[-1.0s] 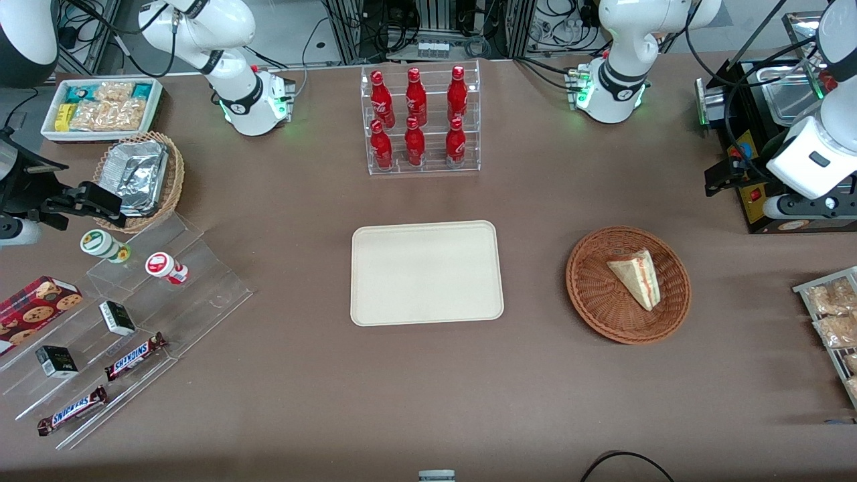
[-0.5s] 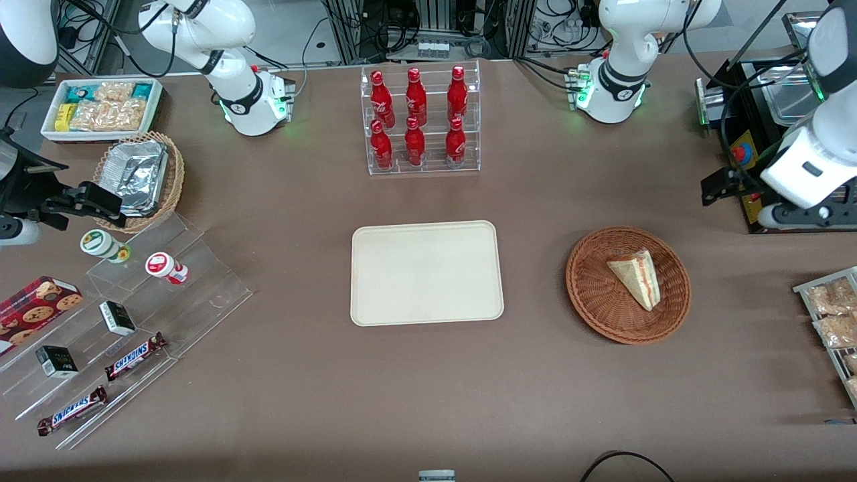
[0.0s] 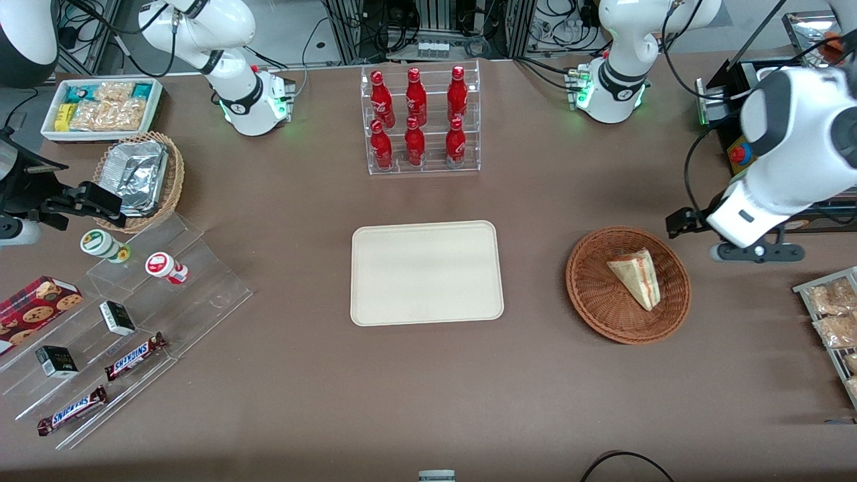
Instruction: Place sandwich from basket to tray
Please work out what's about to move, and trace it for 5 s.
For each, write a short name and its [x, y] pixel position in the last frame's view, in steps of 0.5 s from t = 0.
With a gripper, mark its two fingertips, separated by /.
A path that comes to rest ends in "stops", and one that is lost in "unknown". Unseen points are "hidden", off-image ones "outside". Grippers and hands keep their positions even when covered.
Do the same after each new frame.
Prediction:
triangular sandwich: [637, 277] [637, 277] [637, 277] [636, 278] [627, 282] [619, 286] [564, 285] [481, 280] [459, 279] [446, 277] [435, 276]
gripper: [672, 235]/[719, 235] [642, 252]/[682, 250] [627, 270]/[661, 256] [622, 271]/[653, 256] [628, 269]/[643, 262] [632, 270]/[638, 267] [567, 265]/[574, 264] [477, 259]/[483, 258] [435, 260]/[442, 260] [433, 262]/[439, 261] [421, 265]/[441, 261]

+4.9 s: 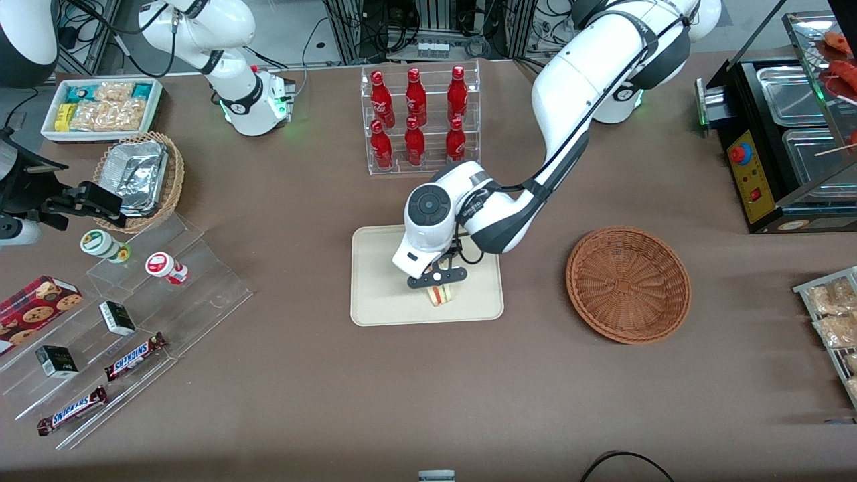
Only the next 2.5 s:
gripper: [424, 264]/[441, 260] [418, 270]/[456, 262] [481, 286]/[523, 275] [569, 282]/[614, 276] [628, 240]/[677, 238] [707, 187]/[762, 186]

